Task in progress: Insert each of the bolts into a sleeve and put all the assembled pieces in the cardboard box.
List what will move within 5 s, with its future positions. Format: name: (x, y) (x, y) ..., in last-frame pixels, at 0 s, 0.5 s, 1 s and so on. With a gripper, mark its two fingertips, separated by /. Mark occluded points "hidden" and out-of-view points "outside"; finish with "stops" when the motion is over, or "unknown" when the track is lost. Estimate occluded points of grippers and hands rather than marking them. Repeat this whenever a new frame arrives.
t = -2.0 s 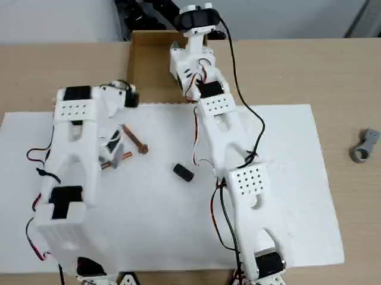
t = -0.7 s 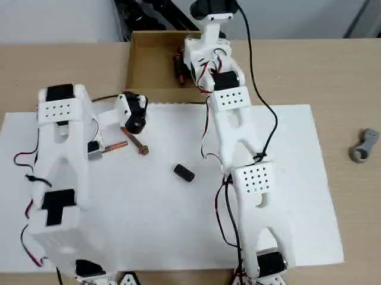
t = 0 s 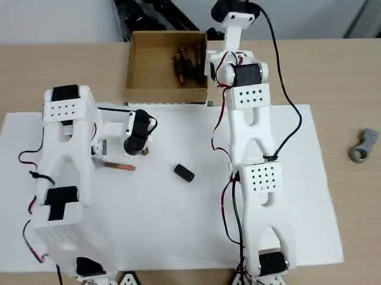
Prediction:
copper bolt: (114, 166) (115, 166) (115, 166) (115, 166) (116, 165) (118, 156) (121, 148) (122, 147) (122, 147) (119, 151) (107, 156)
left gripper: (99, 167)/(102, 156) (108, 162)/(92, 152) (115, 152)/(88, 155) (115, 155)/(94, 161) (112, 154)/(90, 163) (114, 149)/(93, 161) (115, 145)/(95, 159) (115, 139)/(98, 157) (125, 142)/(109, 158) (121, 150)/(110, 162) (104, 149)/(98, 154)
right gripper: (211, 55)/(224, 53) (207, 58)/(220, 57) (212, 48)/(226, 47) (221, 52)/(234, 51) (230, 98)/(243, 97) (230, 115)/(243, 113) (230, 132)/(243, 130) (230, 135)/(243, 133) (230, 135)/(243, 133) (230, 135)/(243, 133) (223, 138)/(237, 135)

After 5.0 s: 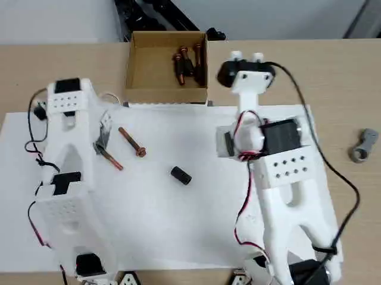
copper bolt: (107, 156) (107, 122) hidden hidden hidden (61, 96) (61, 95) (68, 88) (141, 75) (188, 88) (184, 101)
copper bolt: (132, 142) (132, 142) (132, 142) (132, 142) (131, 142) (130, 141) (125, 140) (123, 140) (123, 140) hidden hidden
black sleeve: (181, 175) (181, 175) (181, 176) (180, 176) (179, 175) (182, 176) (198, 181) (202, 174) (192, 153) (188, 150) (187, 153)
white paper sheet: (157, 186) (157, 186) (157, 186) (156, 186) (156, 185) (155, 185) (150, 185) stops
left gripper: (104, 149)/(98, 154) (107, 113)/(98, 119) (83, 104)/(72, 110) (73, 99)/(61, 105) (71, 98)/(60, 103) (70, 97)/(59, 101) (70, 96)/(59, 101) (78, 87)/(64, 91) (152, 76)/(135, 75) (197, 91)/(181, 86) (193, 105)/(178, 99)
right gripper: (223, 138)/(237, 135) (179, 165)/(196, 154) (168, 172)/(187, 159) (166, 177)/(183, 164) (168, 178)/(182, 166) (173, 180)/(184, 168) (188, 182)/(202, 173) (192, 175)/(207, 167) (181, 153)/(197, 145) (178, 152)/(192, 141) (177, 153)/(192, 144)

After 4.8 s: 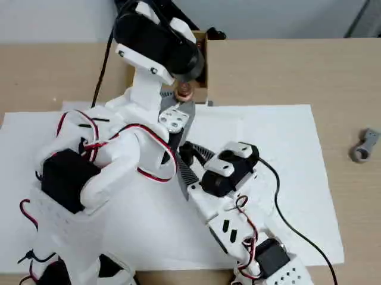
copper bolt: (184, 98) (184, 105) (185, 111) (185, 115) hidden hidden hidden (202, 21) hidden hidden (186, 56)
black sleeve: (187, 153) (187, 153) (187, 154) (188, 154) hidden hidden hidden (201, 28) (197, 37) (190, 50) (187, 58)
left gripper: (193, 102)/(177, 96) (194, 109)/(178, 103) (195, 116)/(179, 109) (199, 126)/(182, 119) (207, 143)/(188, 133) (192, 145)/(172, 135) (142, 126)/(123, 121) (92, 107)/(74, 106) (73, 101)/(56, 101) (75, 103)/(59, 103) (76, 103)/(60, 103)
right gripper: (177, 153)/(192, 144) (177, 153)/(192, 144) (178, 154)/(193, 144) (178, 154)/(193, 144) (179, 154)/(194, 144) (181, 135)/(196, 126) (186, 88)/(201, 82) (191, 42)/(206, 37) (189, 32)/(203, 28) (182, 45)/(196, 43) (178, 52)/(195, 49)

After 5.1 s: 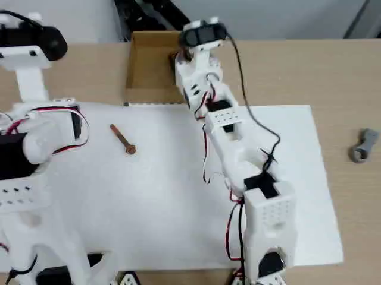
copper bolt: (186, 56) (155, 72) (140, 77) stops
copper bolt: (123, 140) (123, 140) (123, 140) (123, 139) (123, 139) (124, 138) (125, 137) (126, 141) (128, 148) (129, 155) (130, 160)
black sleeve: (187, 59) (156, 73) (140, 79) stops
white paper sheet: (148, 185) (148, 185) (148, 185) (148, 185) (148, 185) (147, 185) (146, 185) (143, 186) (139, 188) (135, 190) (134, 191)
left gripper: (76, 103)/(60, 103) (79, 107)/(63, 107) (96, 123)/(79, 128) (112, 128)/(94, 134) (127, 132)/(108, 140) (131, 136)/(115, 142) (132, 139)/(120, 144) (131, 146)/(122, 146) (128, 154)/(121, 150) (125, 163)/(121, 153) (125, 166)/(119, 160)
right gripper: (178, 53)/(196, 49) (180, 45)/(197, 43) (201, 94)/(217, 90) (223, 117)/(237, 116) (246, 140)/(257, 141) (250, 146)/(261, 147) (249, 147)/(260, 148) (249, 149)/(260, 150) (248, 150)/(260, 151) stops

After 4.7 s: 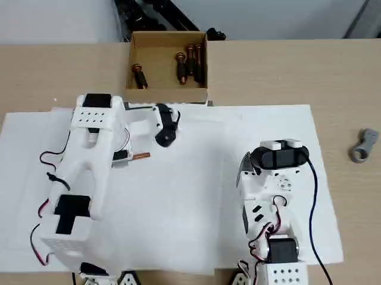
copper bolt: (130, 158) (130, 162) (131, 165) (131, 166) (131, 166) (131, 166) (130, 162) (130, 159) (134, 158) (137, 163) (136, 167)
left gripper: (124, 166)/(121, 154) (126, 166)/(118, 164) (128, 165)/(114, 173) (129, 163)/(113, 176) (132, 162)/(110, 160) (125, 182)/(115, 161) (125, 174)/(119, 158) (124, 167)/(121, 155) (122, 162)/(124, 151) (128, 164)/(123, 152) (132, 167)/(122, 159)

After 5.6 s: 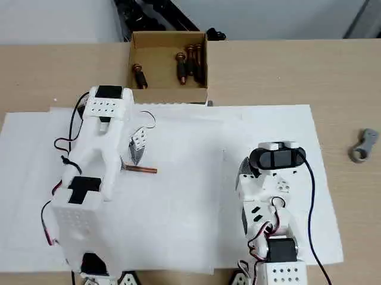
copper bolt: (136, 169) (138, 173) (139, 176) (139, 176) (140, 176) (146, 173) (146, 164) (144, 151) (143, 148) (144, 157) (145, 162)
white paper sheet: (132, 191) (134, 191) (136, 191) (136, 191) (136, 190) (136, 190) (131, 184) (131, 176) (130, 174) (131, 179) (132, 181)
left gripper: (136, 166)/(123, 170) (144, 157)/(118, 166) (151, 157)/(115, 168) (153, 181)/(120, 189) (152, 183)/(121, 189) (145, 185)/(127, 186) (134, 177)/(127, 176) (131, 164)/(124, 163) (135, 158)/(124, 159) (147, 159)/(124, 167) (155, 160)/(124, 172)
right gripper: (246, 157)/(258, 156) (246, 157)/(258, 156) (246, 157)/(258, 156) (246, 157)/(258, 156) (246, 157)/(258, 156) (246, 157)/(258, 156) (246, 157)/(258, 156) (246, 157)/(258, 156) (245, 157)/(256, 156) (241, 158)/(252, 157) (239, 159)/(250, 157)

